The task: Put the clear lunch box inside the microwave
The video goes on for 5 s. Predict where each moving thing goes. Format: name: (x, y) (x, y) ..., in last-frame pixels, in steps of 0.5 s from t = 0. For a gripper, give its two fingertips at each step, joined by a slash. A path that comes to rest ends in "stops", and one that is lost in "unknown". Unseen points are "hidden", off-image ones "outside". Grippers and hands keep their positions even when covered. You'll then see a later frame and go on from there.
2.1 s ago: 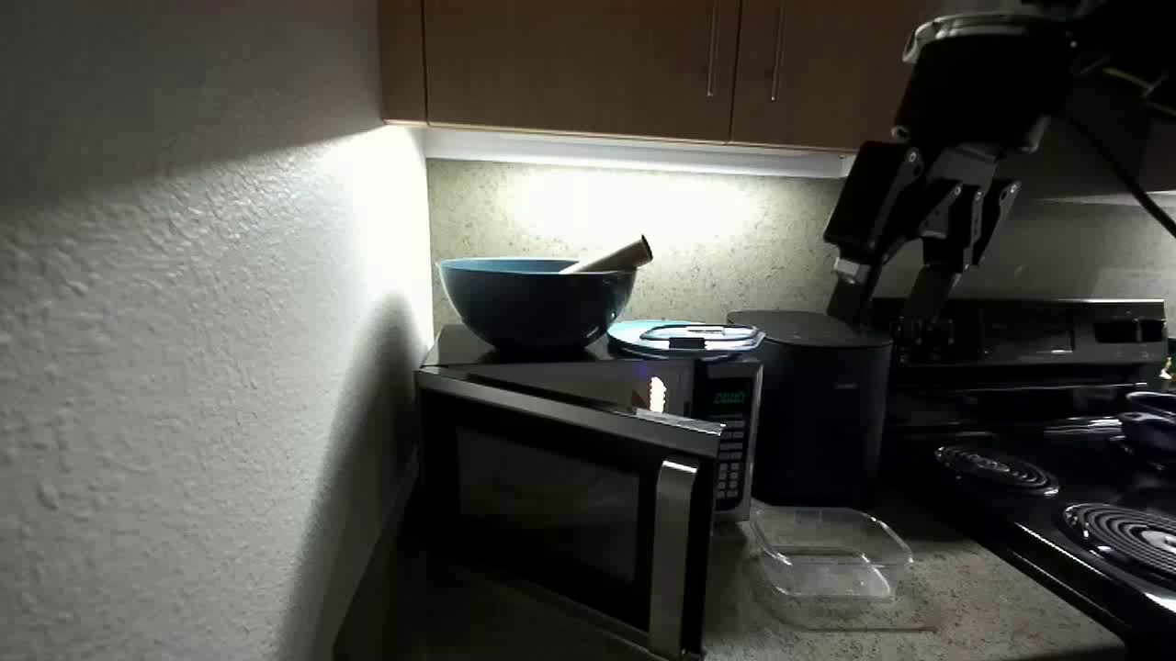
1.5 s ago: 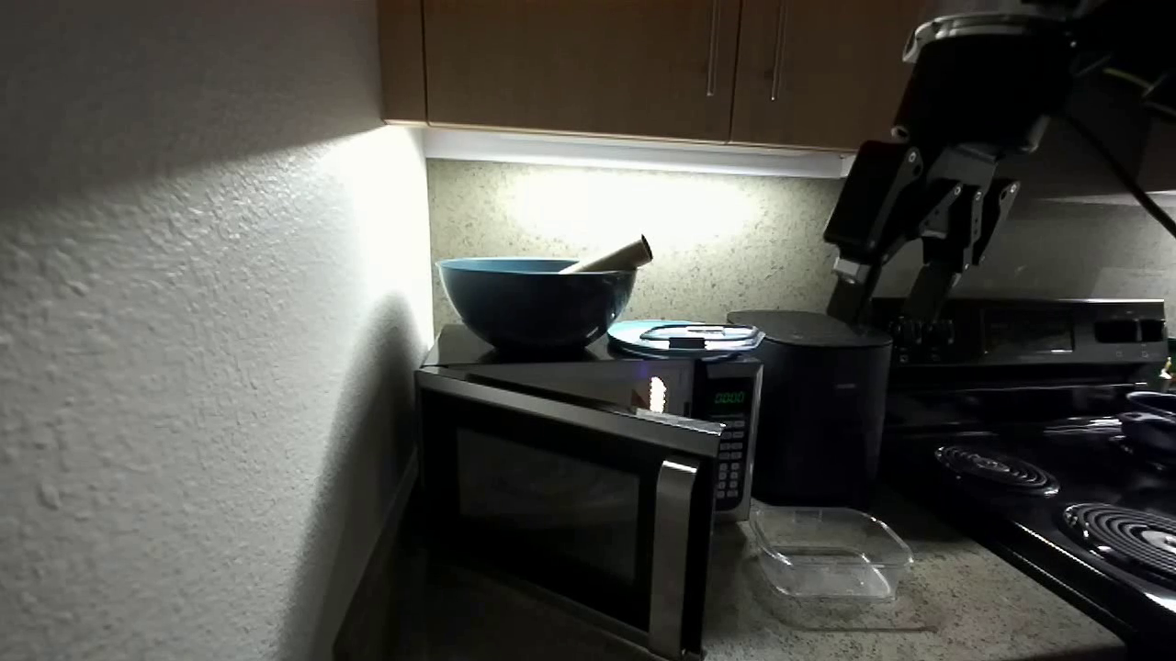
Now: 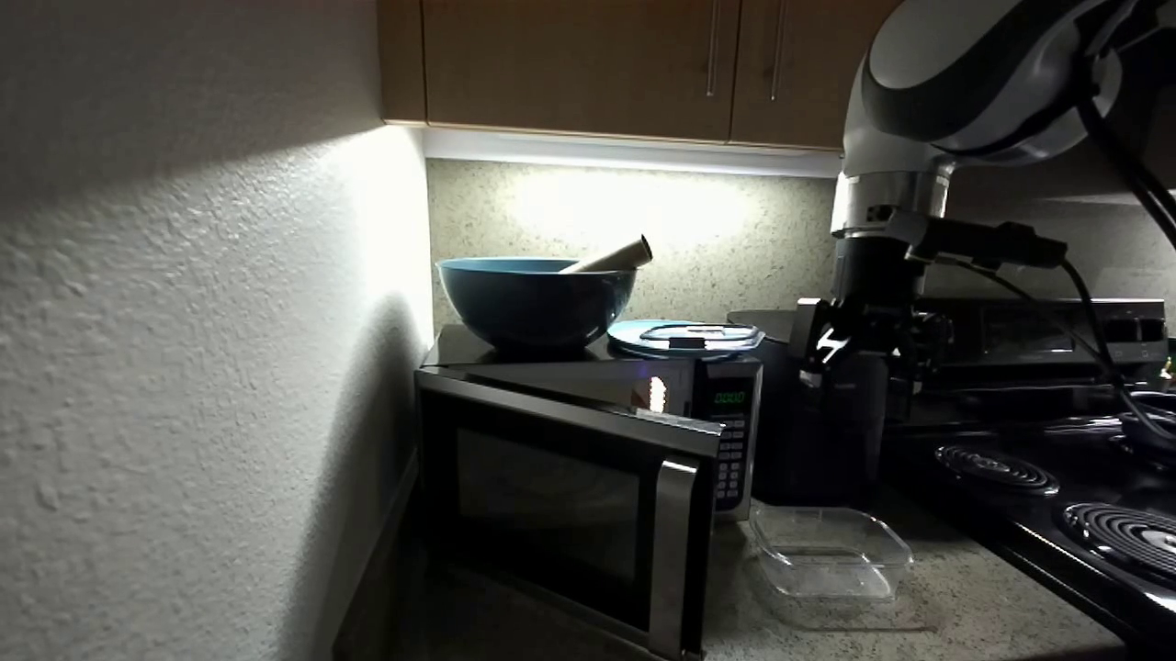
gripper: (897, 419)/(820, 416) (835, 428)/(762, 416) (822, 457)/(750, 447) (799, 456)/(731, 451) (797, 458)/(729, 453) (806, 491)/(739, 495) (817, 514)/(754, 526) (817, 520)/(757, 534) (815, 511)/(754, 521) (830, 497)/(760, 502) (835, 478)/(757, 472)

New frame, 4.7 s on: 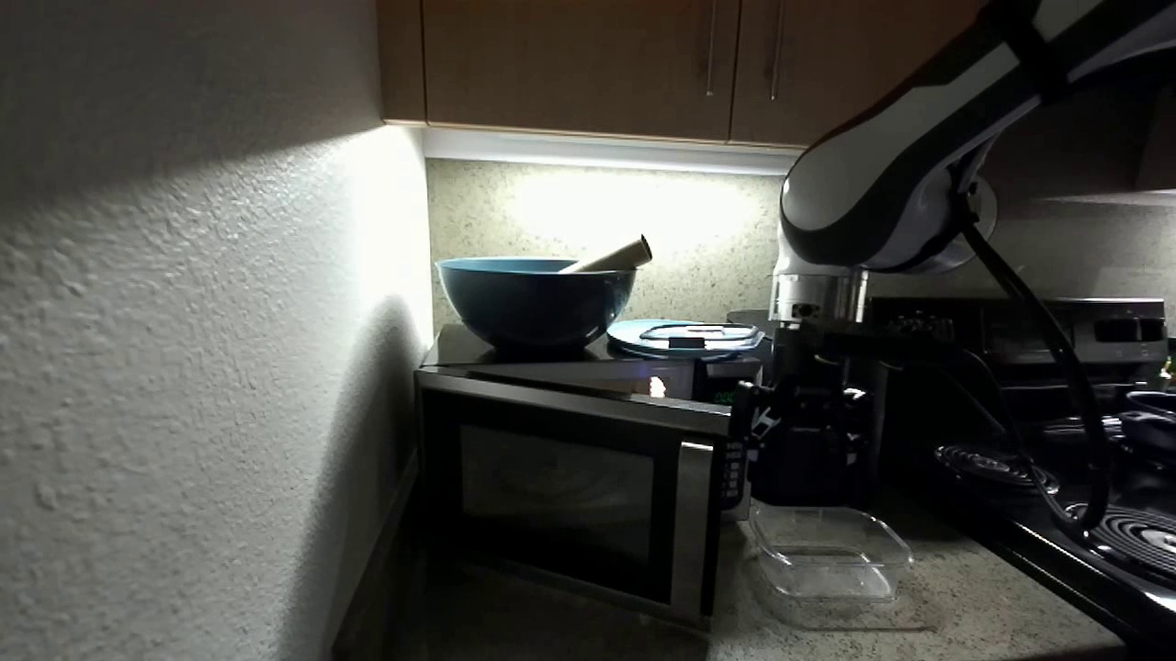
black and silver microwave door: (571, 487) (571, 480) (571, 474) (571, 468) stops
gripper: (834, 487)/(759, 486) (837, 475)/(757, 469) (844, 478)/(761, 473) (832, 423)/(755, 401) (820, 390)/(750, 362) (803, 401)/(733, 375) (762, 421)/(692, 402) (722, 396)/(654, 376) (708, 372)/(641, 349) (705, 355)/(643, 330) (734, 380)/(672, 356)

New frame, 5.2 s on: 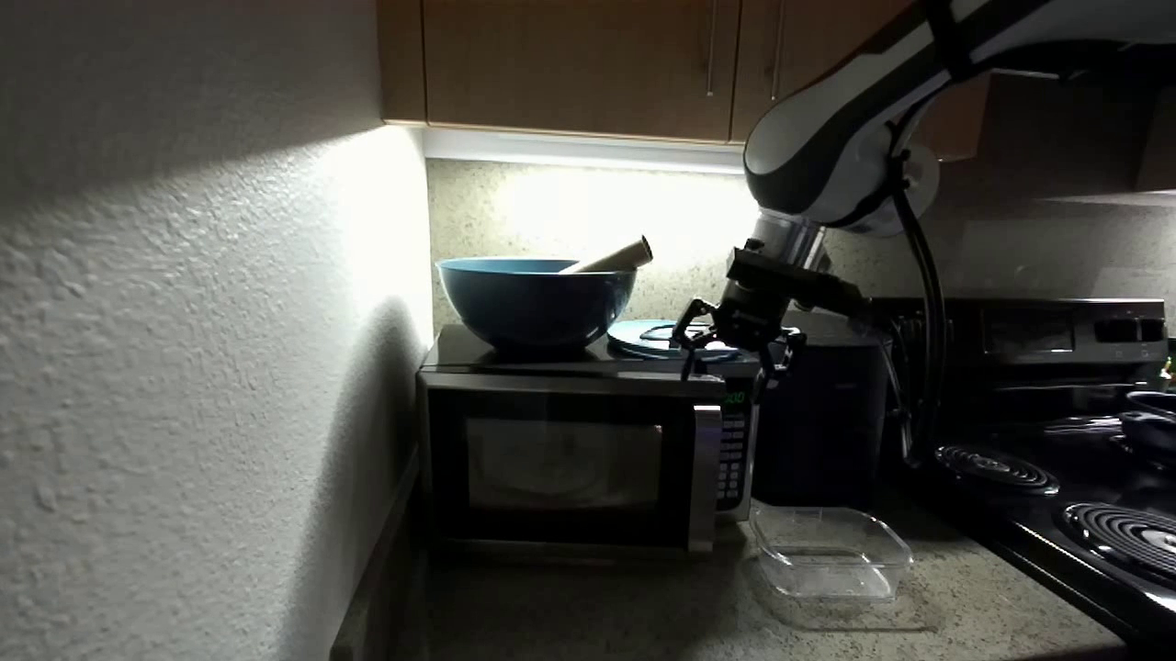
black and silver microwave door: (570, 463) (572, 469) (573, 479) (569, 491) (568, 494) (568, 494) (568, 494) (543, 508) (503, 531) (462, 554) (429, 563)
gripper: (753, 403)/(687, 382) (761, 403)/(691, 386) (802, 412)/(721, 404) (895, 419)/(799, 430) (898, 422)/(807, 440) (847, 430)/(763, 437) (766, 441)/(694, 431) (774, 448)/(700, 440) (792, 501)/(717, 520) (811, 540)/(739, 579) (817, 523)/(745, 554)

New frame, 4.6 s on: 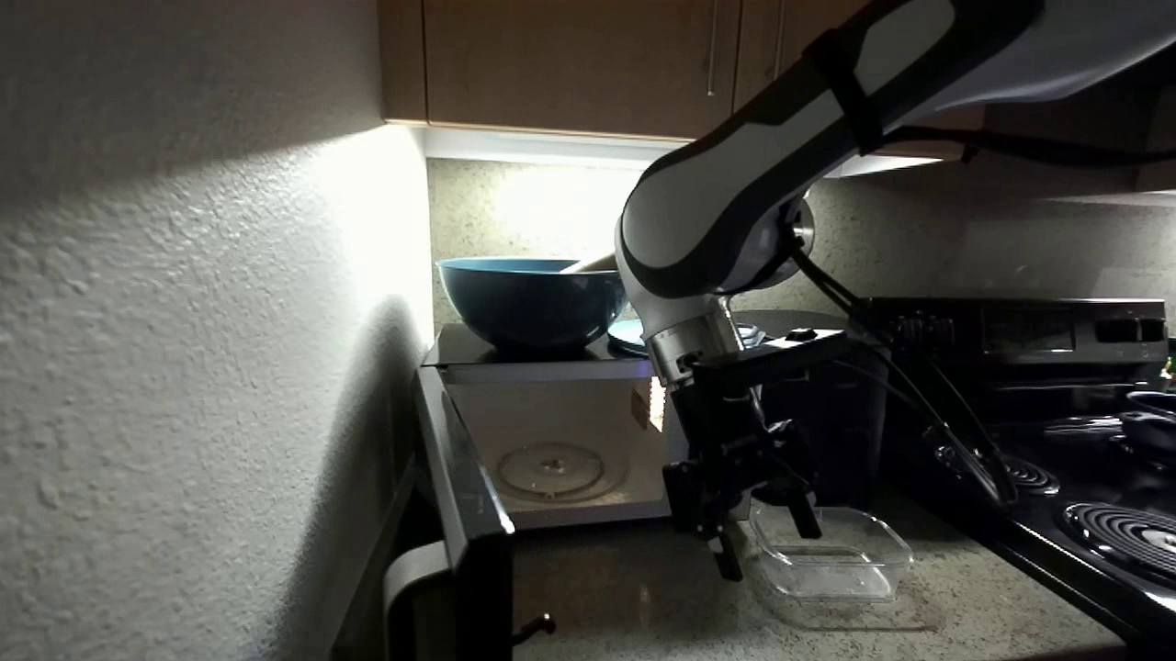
black and silver microwave door: (454, 558) (422, 564) (397, 569) stops
gripper: (812, 539)/(740, 579) (823, 516)/(751, 542) (840, 499)/(766, 509) (828, 492)/(753, 487) (902, 493)/(814, 474) (934, 514)/(840, 494) (976, 560)/(879, 538) (943, 567)/(855, 544) (936, 573)/(850, 550) (922, 572)/(842, 545) (903, 576)/(832, 544)

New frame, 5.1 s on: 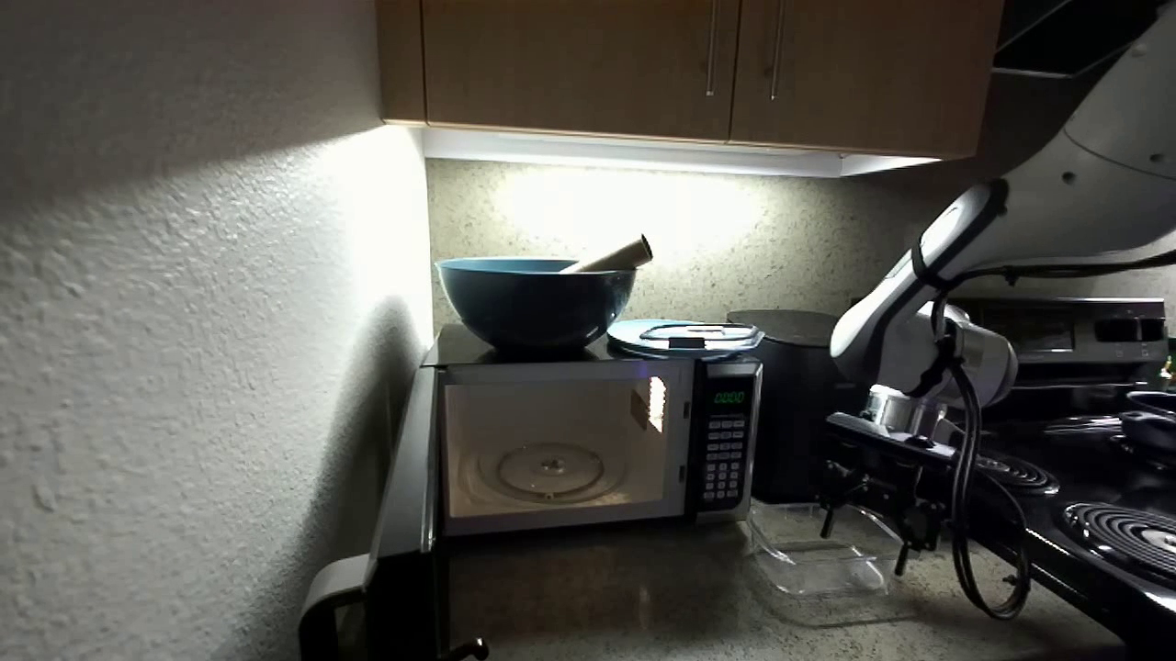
clear lunch box: (825, 551) (820, 555) (818, 560) (831, 571) (834, 569) (834, 569) (824, 570) (814, 576) (815, 595) (815, 622) (778, 642)
gripper: (898, 575)/(830, 542) (881, 575)/(828, 547) (887, 586)/(861, 576) (907, 586)/(897, 582) (932, 598)/(877, 579) (939, 602)/(856, 573) (908, 617)/(857, 599) (875, 609)/(865, 605) (872, 621)/(865, 619) (879, 659)/(873, 659) outside

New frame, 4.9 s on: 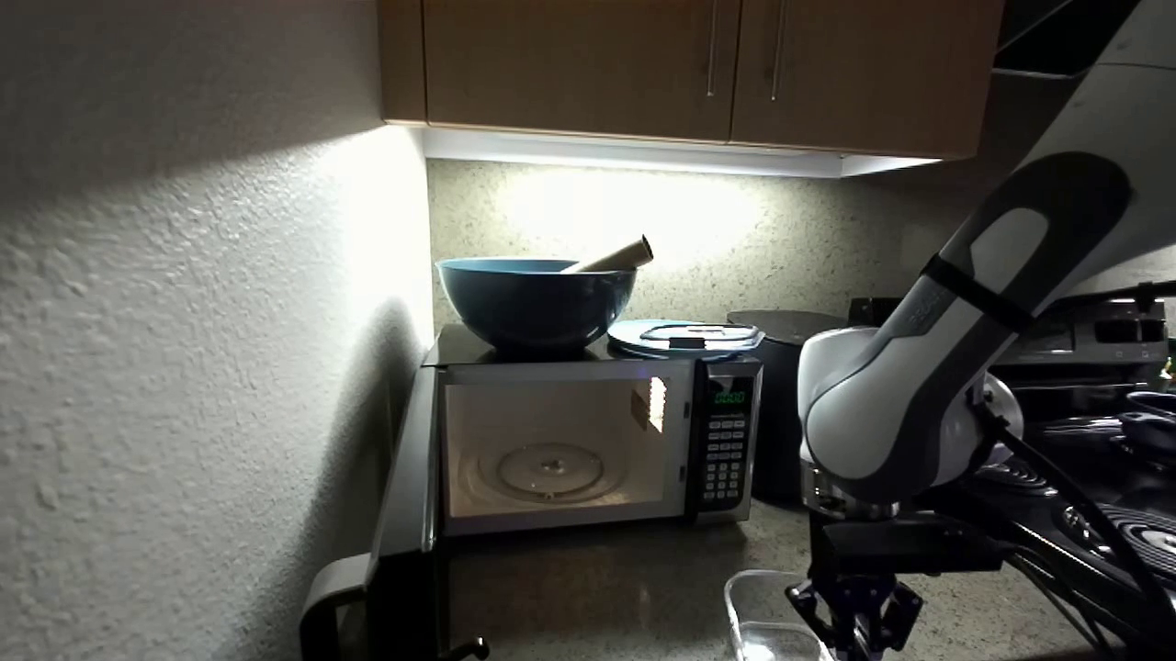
clear lunch box: (794, 641) (734, 644) (691, 640) (674, 624) (633, 593) (579, 544) (546, 506) (537, 480) (533, 456) (552, 458) (559, 470)
gripper: outside outside outside (719, 656)/(713, 655) (681, 624)/(676, 622) (604, 579)/(600, 577) (583, 542)/(578, 540) (562, 493)/(558, 491) (563, 472)/(560, 470) (583, 467)/(580, 466) (592, 481)/(589, 480)

